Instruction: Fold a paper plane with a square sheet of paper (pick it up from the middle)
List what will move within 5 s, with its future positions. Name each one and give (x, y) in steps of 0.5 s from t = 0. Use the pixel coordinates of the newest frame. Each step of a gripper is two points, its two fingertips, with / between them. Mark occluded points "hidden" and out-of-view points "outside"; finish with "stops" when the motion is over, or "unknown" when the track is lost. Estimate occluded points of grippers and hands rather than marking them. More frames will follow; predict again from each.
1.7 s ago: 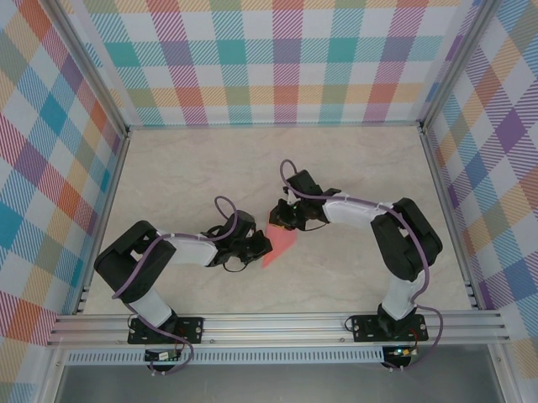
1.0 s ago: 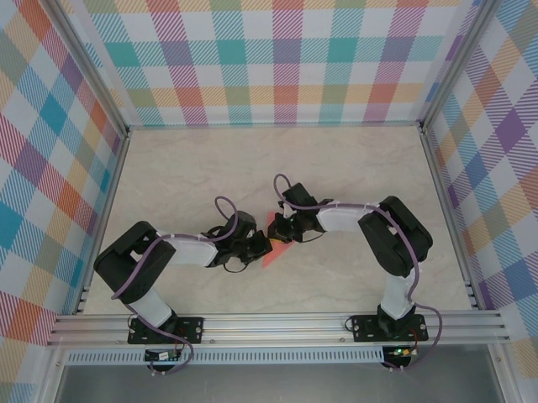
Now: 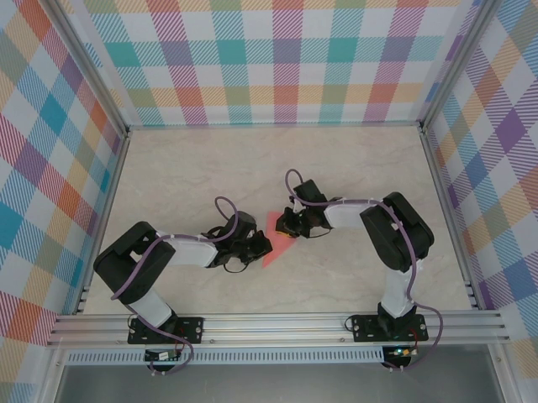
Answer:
robot's right gripper: (277, 230)/(279, 231) (280, 223)/(283, 224) (283, 217)/(285, 218) (290, 207)/(292, 209) (280, 206)/(282, 207) (275, 231)/(277, 232) (291, 210)/(293, 212) (285, 204)/(288, 205) (270, 227)/(272, 228) stops

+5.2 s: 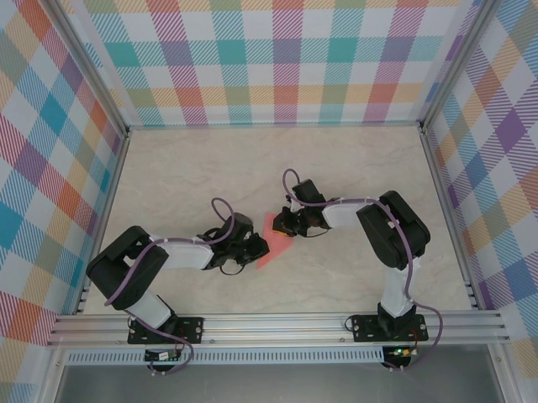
robot's left gripper: (265, 252)/(267, 251) (266, 251)/(270, 249) (267, 259)/(271, 257) (260, 269)/(265, 266) (252, 270)/(258, 268) (264, 246)/(269, 244) stops
robot's right gripper: (273, 230)/(275, 231) (273, 230)/(275, 231) (273, 230)/(275, 231) (273, 230)/(275, 231) (273, 230)/(275, 231) (273, 230)/(275, 231) (275, 228)/(280, 230) (288, 241)/(296, 246) (285, 239)/(293, 245) (284, 240)/(291, 245) (278, 234)/(285, 240)

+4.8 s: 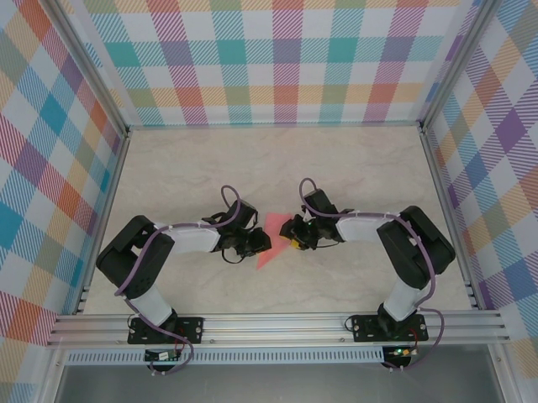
pink folded paper: (277, 236) (274, 236) (273, 236) (272, 235) (279, 229) (286, 223) (293, 221) (299, 217) (301, 217) (303, 221) (309, 222)
robot's left gripper: (265, 248)/(269, 247) (262, 245)/(268, 242) (254, 244)/(260, 242) (256, 246)/(260, 244) (255, 245)/(259, 244) (238, 239)/(243, 237) (226, 239)/(234, 235) (225, 241)/(233, 236) (223, 244)/(232, 239) (218, 241)/(230, 236) (213, 232)/(231, 223)
robot's right gripper: (280, 236)/(287, 242) (276, 230)/(282, 235) (274, 230)/(280, 235) (269, 229)/(275, 234) (269, 230)/(271, 231) (277, 215)/(278, 215) (291, 217)/(292, 218) (297, 212)/(299, 213) (297, 212)/(300, 213) (301, 217)/(304, 217) (306, 218)/(309, 218)

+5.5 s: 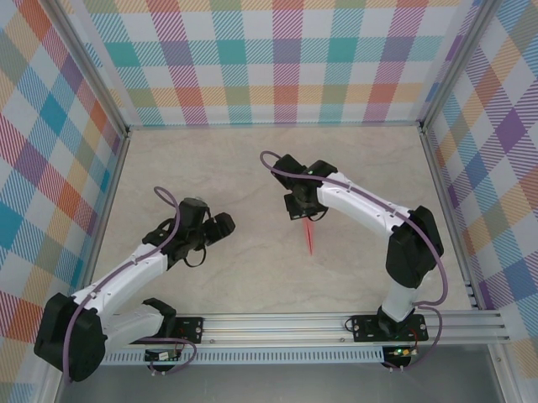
pink folded paper: (308, 219) (311, 222) (304, 227) (288, 233) (285, 234) (285, 234) (286, 235) (288, 234) stops
robot's left gripper: (210, 234)/(229, 223) (209, 229)/(227, 219) (198, 231)/(217, 220) (197, 235)/(216, 223) (219, 239)/(237, 227) (241, 235)/(260, 224) (251, 235)/(270, 224) (258, 233)/(276, 222) (264, 234)/(281, 223) (274, 230)/(285, 223) (279, 226)/(281, 225)
robot's right gripper: (303, 210)/(305, 210) (306, 213)/(308, 213) (303, 219)/(305, 218) (271, 231)/(289, 226) (298, 225)/(309, 229) (293, 232)/(294, 233) (294, 241)/(295, 242) (298, 240)/(299, 241) stops

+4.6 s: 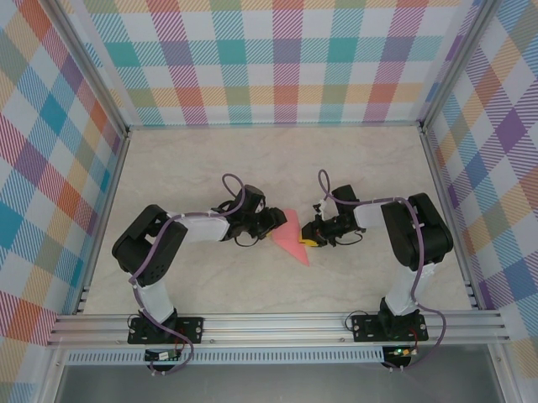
robot's left gripper: (276, 229)/(285, 222) (278, 226)/(279, 225) (276, 224)/(277, 223) (277, 221)/(278, 221) (277, 221)/(278, 221) (277, 222)/(277, 221) (276, 223)/(277, 223) (275, 224)/(277, 223) (256, 224)/(268, 215) (243, 230)/(256, 222) (241, 234)/(254, 226)
robot's right gripper: (299, 240)/(301, 241) (300, 236)/(305, 239) (294, 248)/(304, 244) (287, 257)/(297, 249) (287, 251)/(293, 245) (291, 249)/(294, 246) (291, 249)/(295, 245) (292, 248)/(292, 247) (287, 250)/(287, 250) (287, 254)/(287, 254) (290, 253)/(290, 253)

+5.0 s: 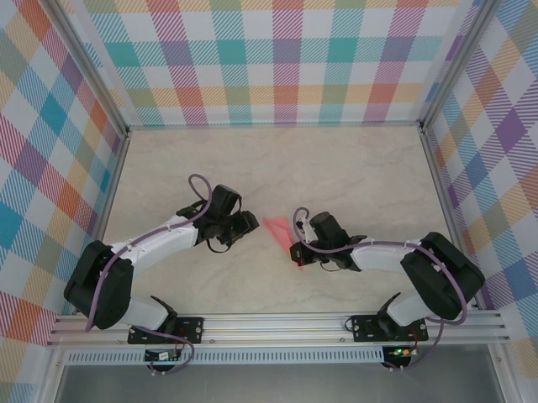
robot's left gripper: (241, 234)/(254, 226) (242, 236)/(255, 227) (243, 236)/(255, 228) (245, 234)/(257, 227) (258, 231)/(267, 225) (280, 238)/(289, 233) (287, 234)/(295, 230) (286, 228)/(295, 224) (285, 230)/(294, 226) (290, 234)/(299, 231) (291, 235)/(300, 232)

